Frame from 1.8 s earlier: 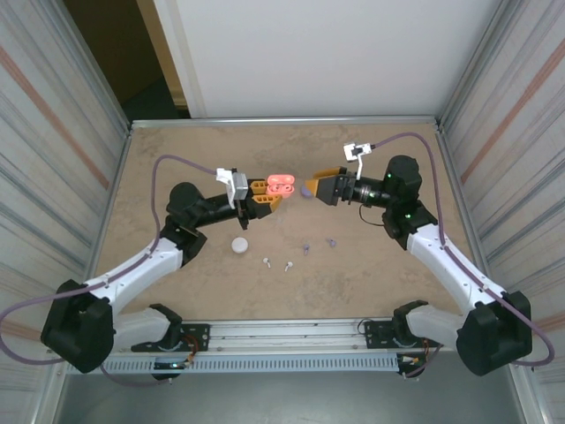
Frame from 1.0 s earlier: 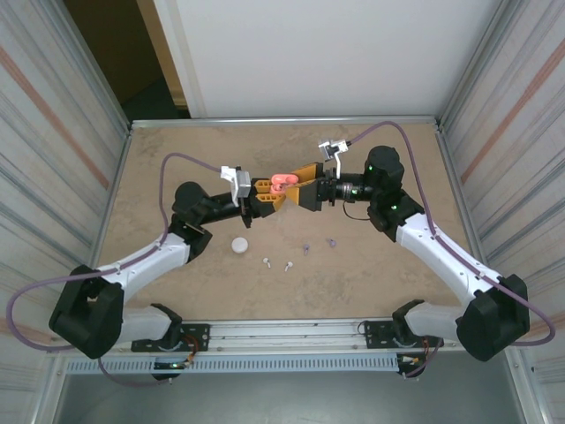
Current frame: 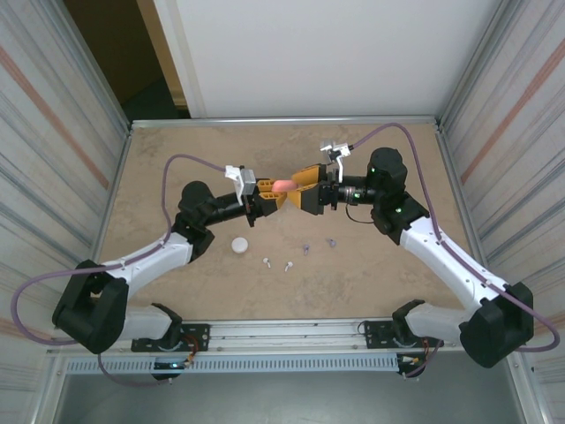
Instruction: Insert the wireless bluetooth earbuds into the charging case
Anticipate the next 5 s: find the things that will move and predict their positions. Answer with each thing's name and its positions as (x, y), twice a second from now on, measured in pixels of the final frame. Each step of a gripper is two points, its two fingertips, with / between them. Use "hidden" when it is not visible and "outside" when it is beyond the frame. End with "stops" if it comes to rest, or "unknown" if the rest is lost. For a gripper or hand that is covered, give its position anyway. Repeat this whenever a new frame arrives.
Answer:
pink charging case: (283, 186) (267, 186) (251, 188) (246, 191) (249, 196) (252, 201) stops
robot's left gripper: (284, 189)/(285, 195) (266, 189)/(269, 192) (250, 191)/(254, 193) (240, 193)/(244, 193) (244, 202)/(248, 201) (244, 202)/(250, 200) (230, 193)/(239, 191) (210, 187)/(224, 188) (178, 200)/(201, 198) (165, 205)/(192, 200) (166, 206)/(193, 201)
robot's right gripper: (289, 193)/(293, 178) (316, 190)/(331, 186) (326, 205)/(345, 208) (328, 205)/(347, 210) (328, 206)/(347, 211) (328, 206)/(345, 212) (324, 207)/(339, 211) (304, 212)/(320, 204) (277, 241)/(288, 212) (253, 249)/(254, 216) (243, 253)/(240, 224)

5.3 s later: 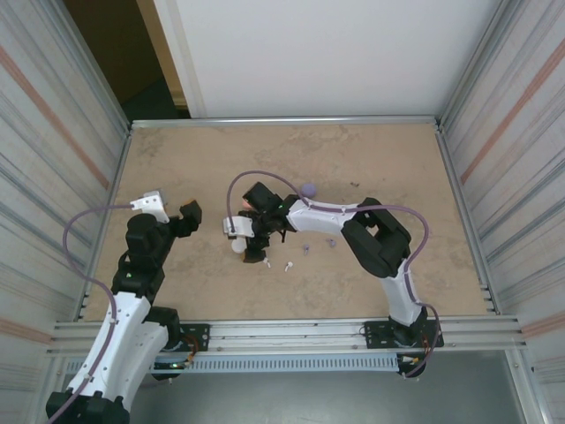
round white charging case: (239, 246) (239, 246) (241, 245) (242, 245) hidden (268, 189) stops
robot's left gripper: (167, 207)/(193, 202) (166, 207)/(193, 201) (166, 207)/(193, 202) (167, 207)/(194, 202) (184, 199)/(208, 199) (227, 194)/(238, 195) (256, 194)/(263, 198) (261, 193)/(267, 197) (266, 192)/(270, 195) stops
robot's right gripper: (243, 256)/(239, 229) (241, 256)/(237, 234) (241, 255)/(239, 238) (243, 250)/(242, 237) (259, 219)/(260, 203) (266, 200)/(271, 183) (266, 195)/(272, 178) (266, 195)/(272, 178) (266, 195)/(272, 178) (266, 196)/(272, 178) (269, 204)/(279, 177)

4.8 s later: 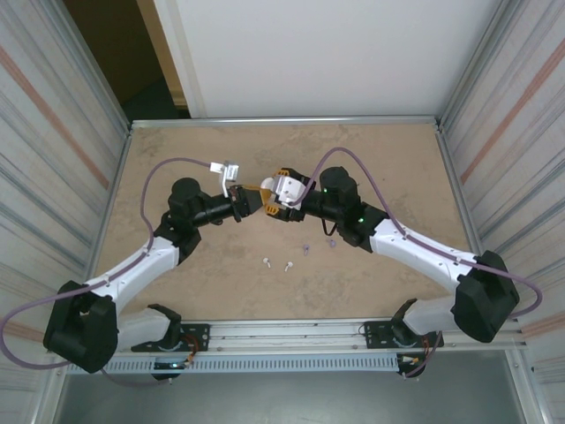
round white charging case: (269, 186) (267, 189) (270, 193) (271, 195) (271, 194) (271, 193) (270, 194) (266, 197) (260, 200) (254, 203) (248, 207)
robot's left gripper: (268, 192)/(270, 194) (264, 193)/(266, 196) (267, 196)/(269, 201) (268, 198)/(270, 203) (268, 197)/(270, 202) (269, 199)/(271, 204) (267, 199)/(269, 205) (262, 204)/(264, 209) (258, 206)/(260, 212) (251, 210)/(253, 215) (245, 214)/(247, 220)
robot's right gripper: (266, 202)/(274, 177) (285, 203)/(297, 176) (288, 206)/(297, 180) (276, 197)/(284, 171) (275, 192)/(283, 168) (277, 182)/(287, 158) (287, 184)/(299, 160) (303, 194)/(322, 179) (305, 212)/(321, 206) (280, 246)/(293, 241) (265, 258)/(277, 253)

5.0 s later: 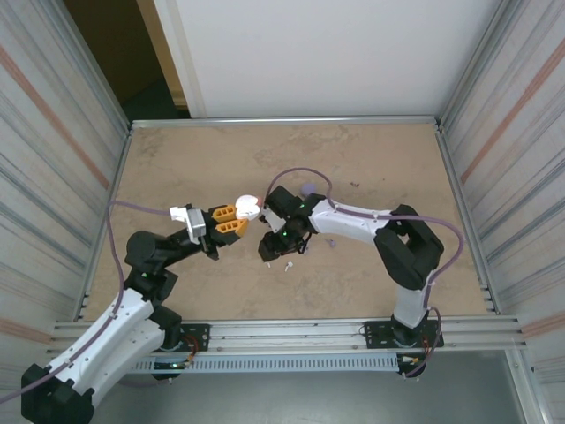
round white charging case: (248, 208) (248, 208) (247, 208) (246, 208) (246, 209) (246, 209) (247, 208) (250, 208) (253, 207) (257, 205) (259, 204)
white earbud: (267, 262) (267, 262) (267, 262) (267, 262) (267, 262) (271, 259) (278, 246) (287, 231) (294, 217) (299, 210) (298, 205)
robot's left gripper: (245, 214)/(247, 220) (245, 215)/(247, 221) (244, 215)/(246, 221) (244, 215)/(246, 221) (244, 215)/(246, 221) (243, 215)/(246, 221) (243, 216)/(246, 221) (246, 215)/(248, 221) (250, 213)/(252, 218) (254, 211)/(257, 216) (256, 210)/(259, 215)
robot's right gripper: (265, 258)/(277, 253) (261, 259)/(272, 255) (260, 260)/(269, 257) (259, 261)/(267, 258) (262, 260)/(267, 259) (266, 260)/(270, 259) (273, 244)/(277, 242) (282, 227)/(286, 226) (292, 211)/(296, 210) (297, 203)/(301, 202) (296, 198)/(300, 196)

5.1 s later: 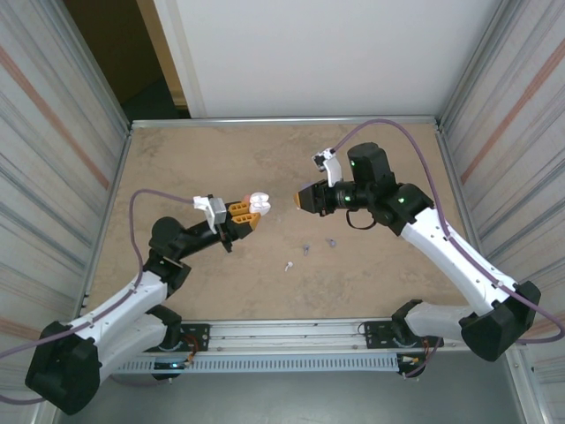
white earbud: (298, 204) (288, 200) (280, 199) (274, 198) (273, 200) (272, 202) (271, 204) (271, 205) (270, 205) (268, 203) (266, 202)
robot's left gripper: (257, 210)/(259, 215) (261, 211)/(263, 216) (264, 212)/(266, 217) (266, 212)/(268, 217) (268, 210)/(270, 215) (269, 210)/(270, 215) (269, 209)/(270, 214) (268, 208)/(270, 213) (268, 208)/(270, 213) (268, 207)/(270, 212) (260, 205)/(263, 210)
robot's right gripper: (295, 197)/(298, 195) (285, 191)/(289, 189) (276, 189)/(279, 186) (271, 185)/(275, 182) (269, 190)/(272, 186) (268, 192)/(271, 188) (266, 194)/(269, 190) (267, 196)/(270, 192) (266, 198)/(270, 193) (271, 198)/(280, 186) (291, 199)/(304, 182)

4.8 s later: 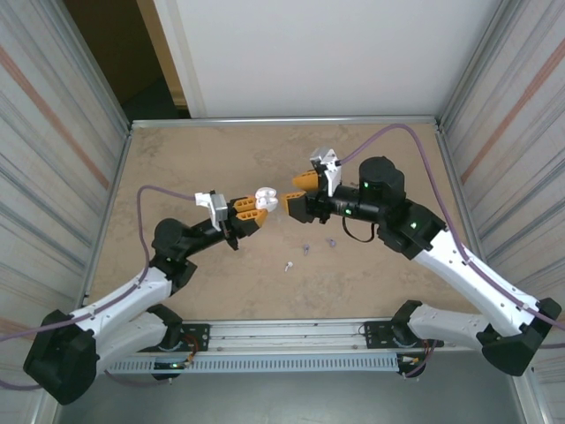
round white charging case: (266, 200) (263, 199) (261, 199) (259, 199) (255, 199) (253, 201) stops
white earbud: (267, 202) (264, 202) (262, 201) (260, 201) (256, 202) (254, 204) stops
robot's left gripper: (264, 206)/(266, 211) (259, 204)/(261, 210) (259, 205)/(261, 210) (258, 205)/(260, 211) (254, 206)/(256, 211) stops
robot's right gripper: (283, 196)/(294, 181) (303, 199)/(322, 180) (324, 202)/(349, 185) (331, 211)/(357, 205) (322, 224)/(346, 224) (305, 239)/(324, 238) (295, 255)/(309, 253) (283, 259)/(296, 258) (283, 262)/(295, 261) (282, 263)/(294, 262) (279, 262)/(290, 262)

